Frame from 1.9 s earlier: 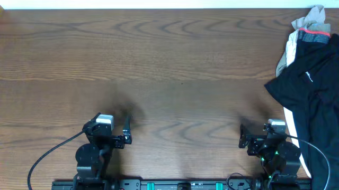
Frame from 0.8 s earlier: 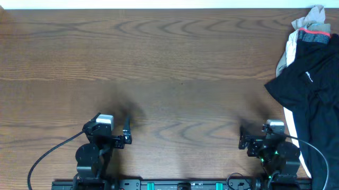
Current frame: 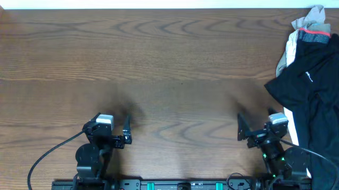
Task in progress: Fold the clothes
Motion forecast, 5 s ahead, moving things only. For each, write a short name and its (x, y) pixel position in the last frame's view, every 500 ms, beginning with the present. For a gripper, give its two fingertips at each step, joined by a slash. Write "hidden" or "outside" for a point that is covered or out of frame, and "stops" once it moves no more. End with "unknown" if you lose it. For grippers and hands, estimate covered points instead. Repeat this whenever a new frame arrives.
black polo shirt with white logo: (316, 103) (316, 103) (316, 103) (316, 103) (316, 103) (315, 103) (310, 101) (293, 103) (259, 111) (231, 117) (231, 117)
robot's left gripper: (101, 113)/(128, 116) (101, 113)/(128, 116) (101, 113)/(128, 116) (101, 113)/(128, 116) (101, 113)/(128, 116) (101, 113)/(128, 116) (101, 113)/(128, 116) (101, 113)/(128, 116) (101, 113)/(128, 116) (101, 113)/(128, 116) (115, 113)/(140, 120)
robot's right gripper: (238, 114)/(265, 107) (236, 101)/(260, 95) (235, 65)/(257, 66) (307, 72)/(324, 88) (302, 68)/(313, 82) (305, 73)/(312, 82) (307, 64)/(307, 64) (244, 46)/(244, 46) (160, 85)/(160, 85) (148, 103)/(155, 97) (208, 69)/(213, 69)

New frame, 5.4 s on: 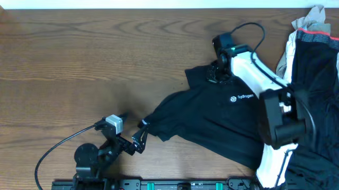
black polo shirt with white logo: (231, 117) (205, 101) (189, 96) (187, 96) (187, 96) (187, 96) (187, 96) (187, 98) (182, 97) (174, 91) (172, 89)
robot's left gripper: (129, 113)/(150, 124) (132, 115)/(152, 125) (132, 115)/(152, 126) (125, 115)/(144, 116) (114, 117)/(138, 108) (121, 135)/(138, 129) (127, 125)/(128, 125) (114, 112)/(114, 112) (109, 115)/(109, 114) (108, 115)/(110, 114) (104, 116)/(112, 113)
robot's right gripper: (214, 84)/(214, 84) (167, 63)/(167, 63) (150, 67)/(151, 68) (215, 26)/(223, 27) (226, 47)/(243, 49) (233, 54)/(253, 56) (237, 55)/(259, 57) (233, 97)/(244, 99) (228, 110)/(228, 110) (221, 76)/(221, 76) (229, 81)/(237, 84)

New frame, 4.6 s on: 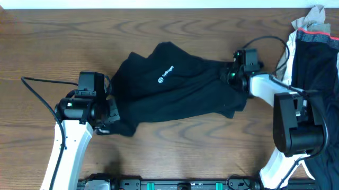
black polo shirt with white logo: (172, 89) (172, 89) (172, 89) (174, 89) (179, 92) (177, 92) (176, 92) (176, 92) (176, 93) (182, 93) (184, 96)
robot's left gripper: (107, 115)/(111, 114) (103, 116)/(114, 113) (99, 117)/(117, 112) (99, 117)/(117, 111) (97, 117)/(119, 111) (117, 130)/(137, 124) (145, 136)/(160, 139) (149, 144)/(163, 147) (152, 143)/(152, 144) (147, 136)/(148, 136) (141, 138)/(142, 138)
robot's right gripper: (220, 74)/(222, 75) (230, 89)/(238, 91) (226, 108)/(233, 112) (228, 118)/(228, 118) (248, 107)/(248, 107) (252, 104)/(252, 104) (252, 103)/(252, 103) (252, 103)/(252, 103) (252, 104)/(252, 104) (253, 115)/(254, 115) (250, 126)/(250, 126)

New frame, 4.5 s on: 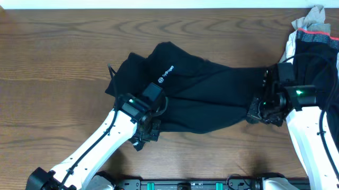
black polo shirt with white logo: (182, 93) (184, 96) (187, 98) (189, 100) (189, 100) (189, 100) (189, 100) (189, 100) (187, 92) (186, 98) (174, 105)
robot's left gripper: (147, 136)/(148, 136) (141, 138)/(142, 138) (139, 136)/(139, 136) (139, 134)/(140, 134) (139, 134)/(140, 134) (140, 133)/(141, 133) (140, 133)/(141, 133) (140, 134)/(140, 134) (137, 126)/(138, 126) (126, 105)/(127, 105) (92, 91)/(93, 92)
robot's right gripper: (253, 115)/(254, 115) (250, 126)/(250, 126) (240, 134)/(248, 138) (237, 152)/(247, 157) (237, 153)/(245, 158) (237, 148)/(247, 155) (243, 146)/(251, 152) (247, 147)/(247, 147) (258, 113)/(258, 113) (256, 86)/(256, 86) (285, 73)/(285, 73)

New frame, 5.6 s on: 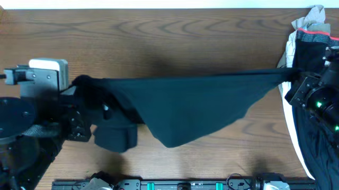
black polo shirt with white logo: (171, 106) (158, 109) (183, 92) (186, 71) (186, 74) (186, 74) (186, 74) (186, 74) (184, 74) (173, 74) (173, 74)
robot's left gripper: (80, 82)/(81, 82) (46, 92)/(47, 92) (107, 33)/(108, 33) (113, 23)/(132, 27) (71, 33)/(104, 36) (37, 56)/(79, 52) (100, 85)/(126, 84) (121, 87)/(134, 87) (115, 86)/(116, 86) (82, 73)/(89, 72) (74, 84)/(88, 79)
robot's right gripper: (295, 74)/(295, 74) (305, 82)/(305, 82) (280, 50)/(280, 50) (249, 27)/(263, 32) (251, 52)/(267, 56) (261, 46)/(283, 49) (236, 76)/(255, 80) (229, 83)/(247, 88) (230, 91)/(240, 95) (228, 94)/(235, 97) (226, 97)/(239, 100)

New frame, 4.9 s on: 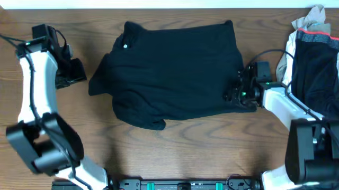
black polo shirt with white logo: (173, 74) (173, 74) (173, 74) (173, 74) (173, 74) (173, 74) (173, 74) (170, 74) (168, 77) (167, 81) (166, 84)
robot's left gripper: (71, 83)/(85, 79) (107, 100)/(120, 95) (132, 113)/(145, 108) (135, 126)/(136, 126) (130, 123)/(141, 119) (149, 122)/(163, 121) (157, 128)/(158, 128) (148, 107)/(149, 107) (138, 119)/(139, 119) (151, 109)/(151, 109) (151, 98)/(162, 104)

